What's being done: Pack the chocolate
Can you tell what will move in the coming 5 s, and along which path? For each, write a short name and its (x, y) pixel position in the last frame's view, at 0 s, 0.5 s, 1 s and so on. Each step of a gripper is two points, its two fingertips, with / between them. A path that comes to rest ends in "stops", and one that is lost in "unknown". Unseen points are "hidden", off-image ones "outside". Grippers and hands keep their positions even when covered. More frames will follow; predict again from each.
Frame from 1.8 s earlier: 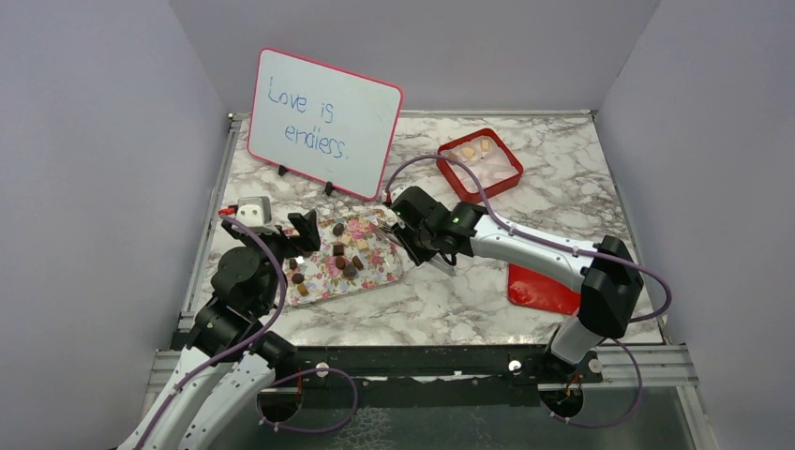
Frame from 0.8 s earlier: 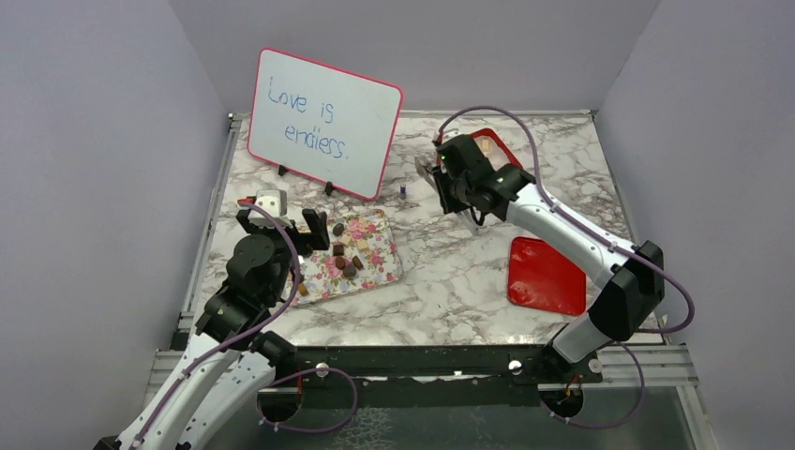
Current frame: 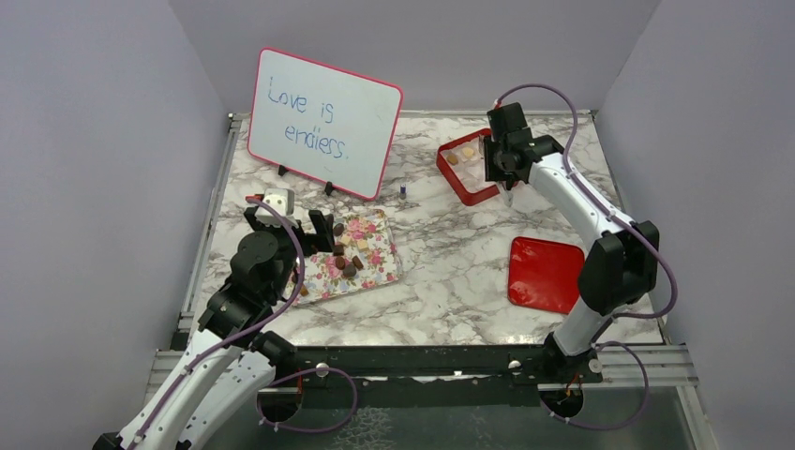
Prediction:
metal tongs: (502, 172) (508, 173) (507, 173) (508, 169) (512, 165) (492, 184) (450, 217) (412, 251) (395, 267) stops
robot's left gripper: (291, 212)/(331, 214) (290, 212)/(331, 214) (287, 211)/(328, 214) (288, 212)/(329, 214) (288, 212)/(329, 214) (289, 212)/(330, 214) (285, 212)/(326, 213) (268, 213)/(310, 210) stops
robot's right gripper: (492, 175)/(502, 175) (502, 178)/(511, 178) (502, 177)/(512, 176) (502, 177)/(513, 177) (505, 167)/(517, 167) (481, 191)/(492, 190) (448, 221)/(459, 217) (405, 260)/(415, 254) (391, 277)/(400, 270) (389, 281)/(399, 274) (388, 282)/(396, 276)

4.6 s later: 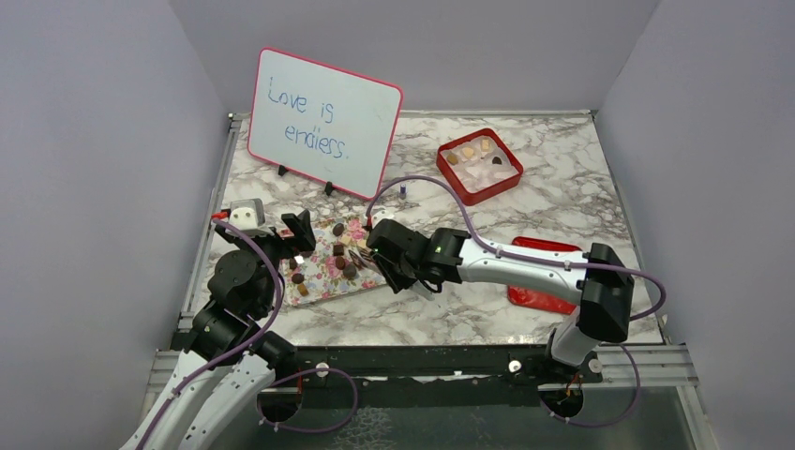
metal tongs: (391, 273) (394, 271) (397, 268) (407, 256) (449, 211) (484, 177) (492, 173) (492, 174) (492, 174) (491, 173) (483, 181)
brown oval chocolate: (358, 262) (362, 257) (367, 251) (376, 235) (426, 183) hidden hidden hidden (470, 169) stops
robot's left gripper: (264, 214)/(306, 210) (264, 214)/(306, 210) (265, 214)/(307, 210) (267, 214)/(309, 210) (280, 213)/(322, 212) (288, 213)/(329, 214) stops
robot's right gripper: (390, 281)/(398, 274) (387, 283)/(395, 276) (392, 279)/(400, 273) (398, 269)/(406, 264) (445, 211)/(454, 209) (479, 171)/(488, 170) (485, 179)/(493, 179) (486, 181)/(494, 181) (484, 183)/(494, 182) (486, 175)/(497, 175) (475, 187)/(486, 186)

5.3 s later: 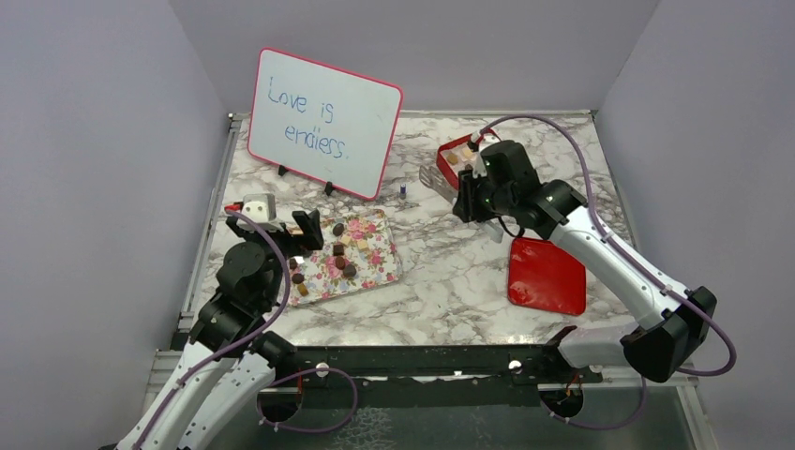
metal tongs: (461, 204) (420, 247) (396, 273) (394, 281) (396, 280) (398, 279) (405, 265) (427, 226) (475, 183) (495, 177) (487, 185)
dark round chocolate: (350, 271) (350, 271) (350, 271) (352, 269) (357, 263) (363, 257) (371, 239) (399, 193) (456, 151) (476, 151) (467, 163)
robot's left gripper: (275, 212)/(317, 210) (259, 214)/(302, 208) (250, 216)/(293, 207) (251, 216)/(293, 207) (251, 216)/(293, 207) (251, 216)/(293, 207) (251, 216)/(293, 208) (253, 216)/(296, 208) stops
robot's right gripper: (456, 210)/(466, 207) (415, 262)/(425, 254) (391, 285)/(399, 274) (390, 294)/(398, 282) (394, 293)/(402, 281) (399, 288)/(405, 281) (399, 280)/(406, 274) (426, 233)/(434, 228) (476, 188)/(485, 186) (487, 186)/(495, 185) (483, 192)/(491, 191)

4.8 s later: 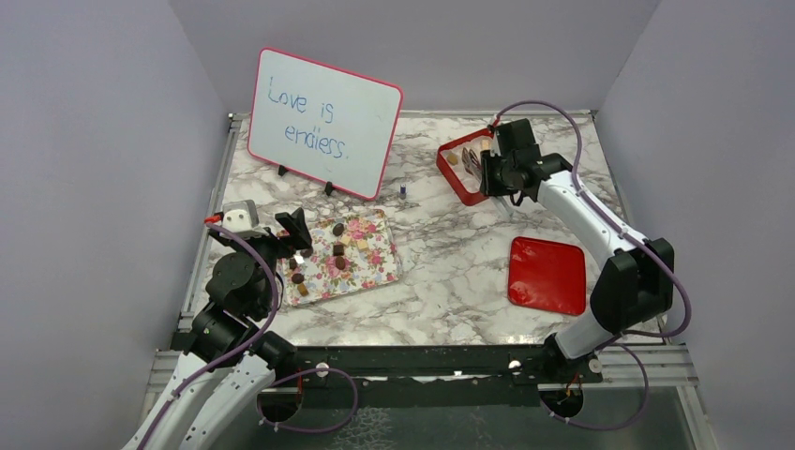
metal tongs: (488, 183) (486, 188) (484, 189) (484, 187) (486, 184) (468, 185) (428, 227) (404, 250) (389, 262) stops
dark round chocolate: (468, 159) (466, 168) (465, 170) (459, 172) (456, 173) hidden (456, 173) stops
robot's right gripper: (483, 190)/(492, 189) (481, 195)/(489, 194) (480, 197)/(489, 196) (480, 197)/(489, 196) (482, 190)/(492, 189) (462, 193)/(472, 191) (424, 235)/(433, 231) (398, 266)/(408, 259) (388, 273)/(400, 265) (384, 275)/(393, 267) (385, 273)/(393, 267)

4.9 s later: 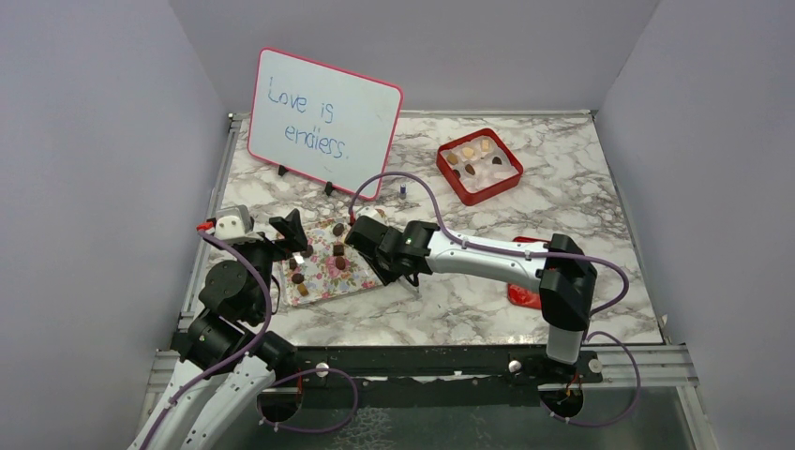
metal tongs: (384, 262) (387, 262) (394, 258) (414, 242) (454, 210) (483, 190) (501, 171) (505, 170) (508, 172) stops
robot's left gripper: (253, 216)/(296, 209) (254, 216)/(296, 209) (254, 216)/(296, 209) (256, 216)/(298, 209) (260, 215)/(302, 209) (272, 213)/(314, 211) (279, 210)/(319, 204) (297, 214)/(336, 206) stops
robot's right gripper: (385, 273)/(393, 267) (385, 272)/(393, 266) (391, 270)/(399, 264) (406, 256)/(414, 250) (446, 213)/(456, 210) (482, 191)/(493, 190) (498, 176)/(508, 175) (499, 184)/(510, 183) (505, 183)/(515, 184) (508, 185)/(518, 186) (510, 186)/(522, 187)

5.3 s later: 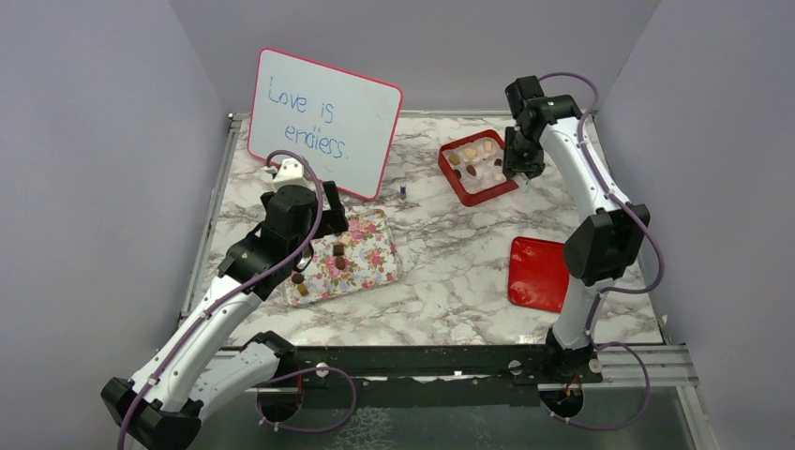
metal tongs: (514, 169) (501, 193) (440, 213) (397, 236) (373, 254) (366, 261) (364, 263) (365, 262) (370, 254) (401, 227) (448, 194)
robot's left gripper: (302, 213)/(342, 207) (300, 213)/(339, 206) (284, 216)/(324, 205) (259, 199)/(301, 183) (246, 200)/(289, 183) (239, 199)/(283, 181) (239, 199)/(282, 181) (244, 203)/(287, 185) (249, 204)/(291, 186) (270, 202)/(312, 189) (288, 203)/(329, 192)
robot's right gripper: (511, 179)/(523, 180) (493, 199)/(505, 200) (437, 219)/(448, 216) (393, 250)/(404, 244) (364, 272)/(375, 263) (364, 279)/(375, 270) (369, 280)/(376, 273) (369, 277)/(377, 270) (370, 272)/(378, 265) (392, 237)/(402, 232) (458, 196)/(469, 195)

